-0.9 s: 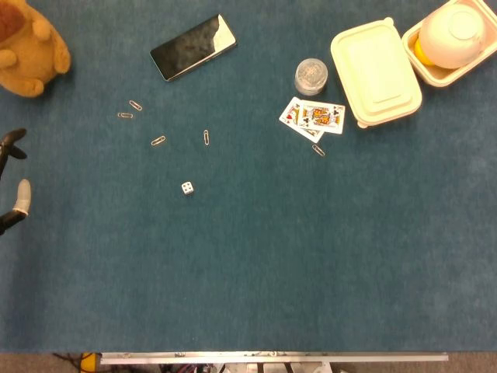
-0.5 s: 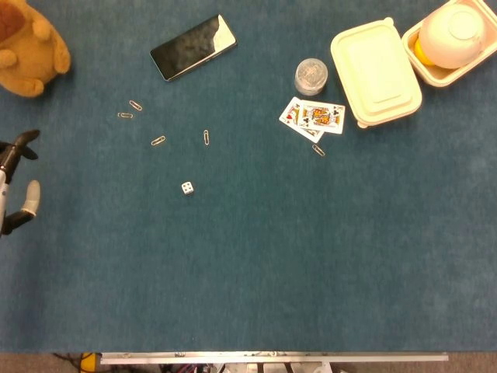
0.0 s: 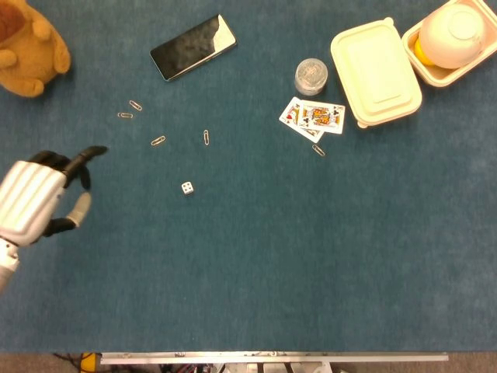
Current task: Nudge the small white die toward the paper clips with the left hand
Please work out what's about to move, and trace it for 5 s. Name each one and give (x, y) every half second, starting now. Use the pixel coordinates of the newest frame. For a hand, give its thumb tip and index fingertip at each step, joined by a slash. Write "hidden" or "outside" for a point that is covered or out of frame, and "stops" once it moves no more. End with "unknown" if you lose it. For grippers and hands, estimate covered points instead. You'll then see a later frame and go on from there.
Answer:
small white die: (187, 188) (187, 188) (187, 188) (187, 188) (187, 188) (185, 182) (182, 176) (182, 175) (180, 174) (175, 169) (175, 169)
five-fingered robot hand: (87, 194)/(106, 149) (131, 207)/(167, 183) (169, 222)/(203, 201) (176, 218)/(208, 201) (171, 211)/(200, 194) (161, 208)/(190, 190) (159, 203)/(188, 184) (162, 203)/(191, 185) (161, 197)/(189, 178) (155, 189)/(184, 169) (136, 176)/(163, 152)

